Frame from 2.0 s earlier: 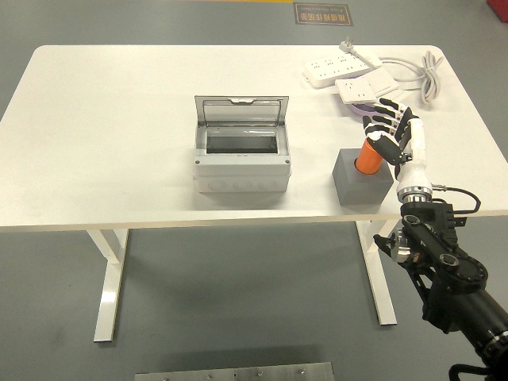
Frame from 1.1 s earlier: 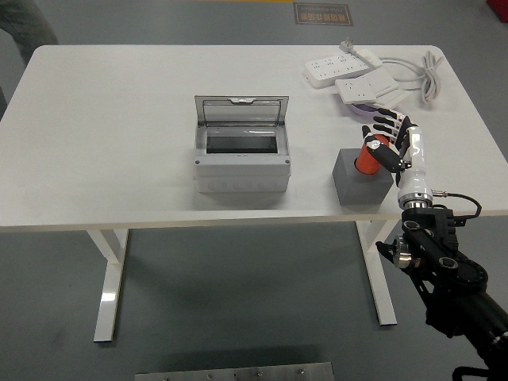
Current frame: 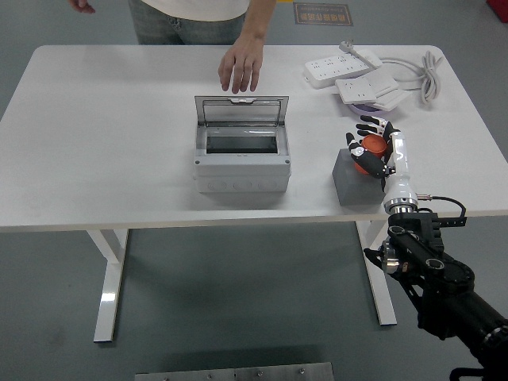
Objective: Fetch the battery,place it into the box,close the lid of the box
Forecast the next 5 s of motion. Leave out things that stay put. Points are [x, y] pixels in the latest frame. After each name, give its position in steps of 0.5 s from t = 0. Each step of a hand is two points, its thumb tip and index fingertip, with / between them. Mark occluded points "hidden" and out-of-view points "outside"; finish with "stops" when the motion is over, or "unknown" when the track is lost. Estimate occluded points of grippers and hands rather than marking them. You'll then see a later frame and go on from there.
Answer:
orange cylindrical battery: [369, 155] [368, 155] [368, 155] [368, 155] [368, 156] [370, 156] [370, 156] [370, 155] [371, 150] [370, 135] [360, 122]
black and white robot hand: [349, 134]/[362, 117] [348, 136]/[361, 120] [352, 137]/[360, 125] [354, 137]/[361, 127] [357, 137]/[360, 129] [360, 137]/[360, 129] [360, 137]/[359, 132] [360, 136]/[358, 132] [361, 129]/[358, 124] [359, 114]/[355, 110] [343, 106]/[338, 102]
human hand on the right: [221, 78]/[225, 89] [228, 94]/[223, 116] [228, 94]/[223, 117] [228, 94]/[223, 117] [225, 86]/[223, 117] [227, 82]/[223, 117] [230, 85]/[224, 118] [234, 88]/[227, 120] stops
human hand on the left: [83, 6]/[94, 11] outside outside outside outside outside outside outside [156, 4]/[158, 10] [164, 10]/[166, 16] [160, 17]/[167, 21]

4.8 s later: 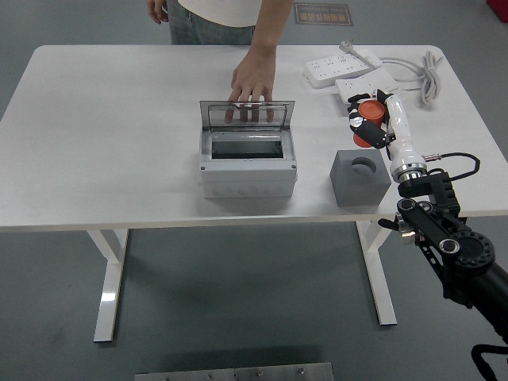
orange cylindrical battery: [368, 123] [348, 120] [318, 126] [287, 130] [267, 130] [261, 129] [260, 129] [263, 127] [266, 133] [266, 135] [260, 149]
black and white robot hand: [354, 104]/[349, 100] [327, 108]/[321, 105] [294, 116]/[288, 114] [262, 129]/[257, 122] [245, 137]/[240, 128] [240, 138]/[235, 130] [238, 137]/[233, 129] [242, 134]/[238, 126] [244, 140]/[240, 131] [245, 141]/[240, 133] [239, 147]/[239, 125]

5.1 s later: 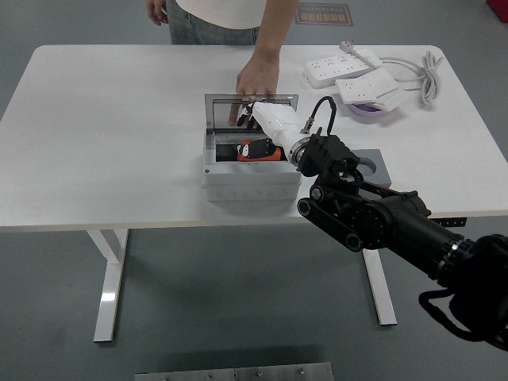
orange cylindrical battery: [259, 152] [252, 157] [252, 157] [252, 157] [252, 157] [252, 157] [252, 157] [252, 157] [253, 163] stops
transparent hinged box lid: [251, 113] [251, 113] [251, 113] [251, 113] [251, 113] [251, 115] [251, 119] [251, 121] [252, 130] [252, 132] [252, 138]
black and white robot hand: [238, 148]/[239, 124] [215, 141]/[225, 113] [216, 105]/[231, 80] [222, 74]/[242, 63] [222, 79]/[245, 67] [224, 94]/[247, 82] [224, 107]/[247, 94] [221, 108]/[244, 94] [221, 114]/[245, 105] [220, 117]/[244, 110] [218, 124]/[243, 117]
human hand on the right: [237, 91]/[232, 124] [237, 91]/[232, 124] [237, 91]/[232, 124] [237, 91]/[232, 124] [237, 91]/[232, 124] [237, 90]/[232, 124] [236, 90]/[232, 124] [236, 90]/[232, 124] [235, 99]/[234, 122] [236, 103]/[233, 124] [235, 105]/[233, 125]

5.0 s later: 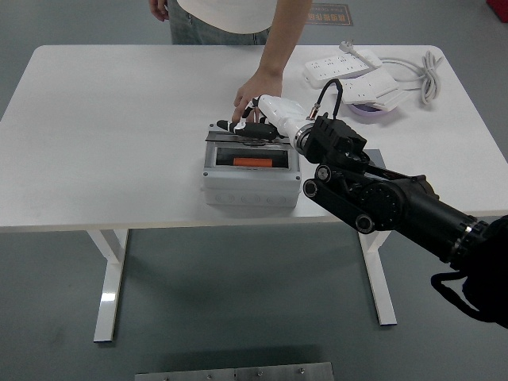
transparent hinged box lid: [252, 138] [252, 141] [252, 143] [252, 149] stops
black and white robot hand: [218, 124]/[243, 117] [218, 128]/[243, 122] [225, 129]/[250, 124] [234, 123]/[258, 120] [277, 83]/[301, 85] [327, 44]/[341, 49] [417, 36]/[396, 50] [454, 44]/[421, 56] [446, 46]/[423, 56] [422, 48]/[422, 43] [416, 52]/[429, 30]
human hand on the right: [235, 105]/[233, 125] [236, 105]/[233, 127] [236, 106]/[234, 128] [236, 104]/[235, 128] [240, 103]/[244, 114] [170, 37]/[172, 45] outside outside outside outside outside
human hand on the left: [164, 14]/[167, 19] [162, 16]/[167, 20] [162, 16]/[167, 21] [162, 17]/[167, 21] [164, 21]/[168, 29] [146, 8]/[151, 13] [52, 17]/[57, 21] outside outside outside outside

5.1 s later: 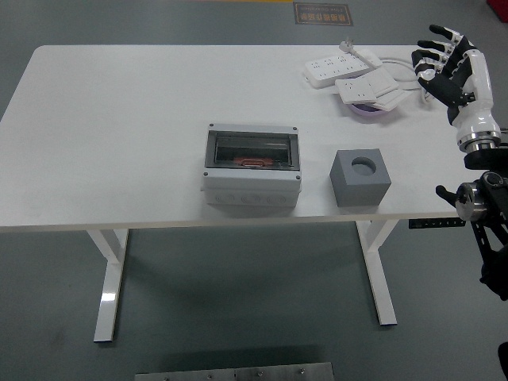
black and white robot hand: [416, 52]/[431, 27] [420, 49]/[428, 31] [420, 48]/[422, 36] [416, 51]/[418, 39] [418, 55]/[417, 44] [411, 61]/[408, 52] [400, 66]/[402, 54] [384, 72]/[408, 41] [398, 60]/[422, 35] [412, 52]/[425, 39] [451, 37]/[419, 44]

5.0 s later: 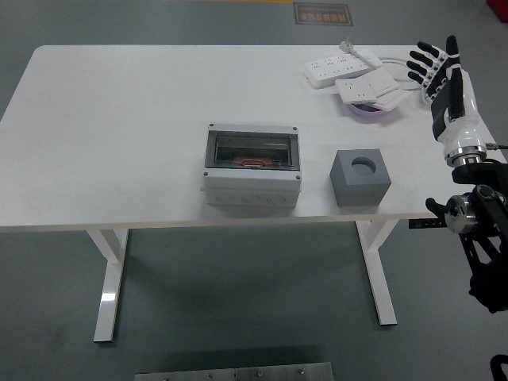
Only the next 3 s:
black and white robot hand: [451, 37]/[419, 44] [459, 37]/[422, 47] [458, 35]/[425, 42] [431, 46]/[427, 39] [435, 57]/[431, 37] [440, 57]/[431, 38] [428, 51]/[432, 40]

